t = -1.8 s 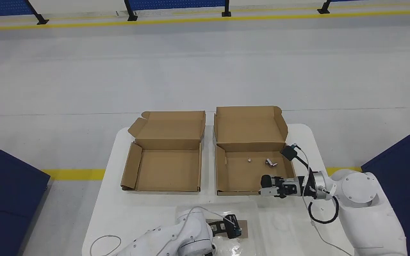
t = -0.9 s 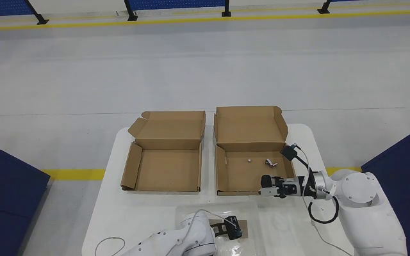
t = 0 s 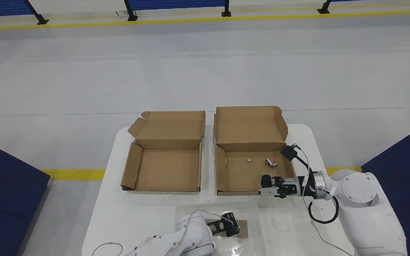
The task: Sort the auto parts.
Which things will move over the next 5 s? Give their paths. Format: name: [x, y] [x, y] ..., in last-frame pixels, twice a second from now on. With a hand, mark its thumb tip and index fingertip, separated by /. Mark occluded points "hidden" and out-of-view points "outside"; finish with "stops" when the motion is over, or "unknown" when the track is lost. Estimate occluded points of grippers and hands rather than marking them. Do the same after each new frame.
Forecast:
silver metal ring: hidden hidden hidden hidden hidden [212, 245] [220, 240] [224, 238] [224, 240] [215, 242] [206, 245]
left robot hand: [209, 255]/[211, 246] [209, 255]/[211, 246] [209, 255]/[211, 246] [209, 255]/[211, 246] [209, 254]/[211, 246] [210, 250]/[213, 241] [217, 244]/[221, 235] [220, 241]/[226, 232] [219, 241]/[226, 232] [210, 242]/[218, 234] [201, 243]/[209, 235]

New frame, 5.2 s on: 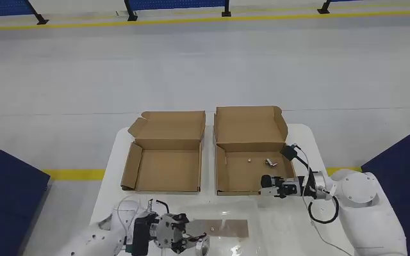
silver metal ring: [203, 246] [193, 237] [183, 219] [179, 208] [172, 200] [162, 190] [150, 184] [150, 181] [160, 183] [153, 185] [146, 188]
left robot hand: [197, 243]/[206, 236] [186, 236]/[195, 226] [175, 222]/[184, 206] [170, 215]/[179, 196] [166, 210]/[173, 187] [158, 204]/[162, 177] [149, 199]/[150, 169] [150, 197]/[149, 166] [159, 200]/[158, 167] [154, 203]/[151, 168] [148, 207]/[144, 170]

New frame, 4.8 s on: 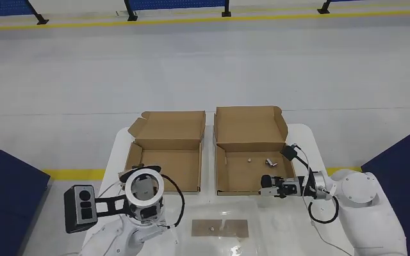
silver metal ring: [145, 188] [148, 190] [152, 192] [164, 175] [168, 162] [163, 155] [174, 146] [177, 145] [184, 143] [183, 143] [178, 152]
left robot hand: [147, 205]/[143, 170] [150, 208]/[146, 171] [153, 211]/[149, 172] [161, 192]/[161, 160] [164, 176]/[165, 150] [160, 168]/[159, 146] [170, 157]/[168, 140] [172, 155]/[171, 138] [179, 152]/[178, 138] [178, 152]/[177, 138] [176, 158]/[176, 147]

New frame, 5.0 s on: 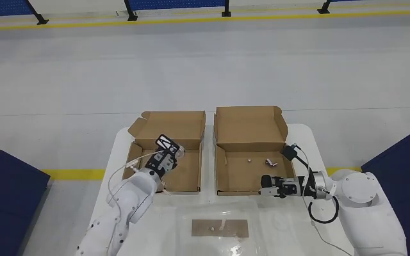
silver metal ring: [178, 152] [174, 154] [172, 157] [172, 163] [171, 168] stops
left robot hand: [176, 158]/[176, 147] [172, 160]/[172, 149] [171, 163]/[170, 152] [172, 167]/[169, 158] [172, 169]/[168, 163] [173, 169]/[167, 164] [174, 169]/[168, 164] [175, 168]/[168, 165] [176, 168]/[168, 166] [177, 167]/[168, 165] [180, 163]/[171, 164]

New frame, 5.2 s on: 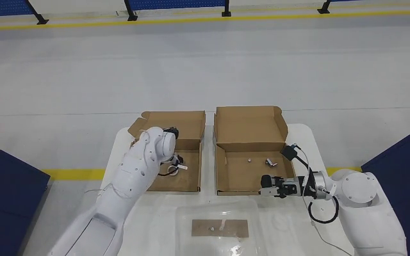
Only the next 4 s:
left robot hand: [182, 161]/[173, 163] [177, 169]/[185, 174] [171, 170]/[183, 181] [161, 173]/[180, 192] stops
right robot hand: [265, 176]/[259, 193] [265, 176]/[259, 193] [265, 176]/[259, 193] [265, 176]/[259, 193] [259, 179]/[250, 199] [246, 191]/[235, 214] [236, 212]/[228, 230] [230, 223]/[223, 239] [229, 223]/[223, 239]

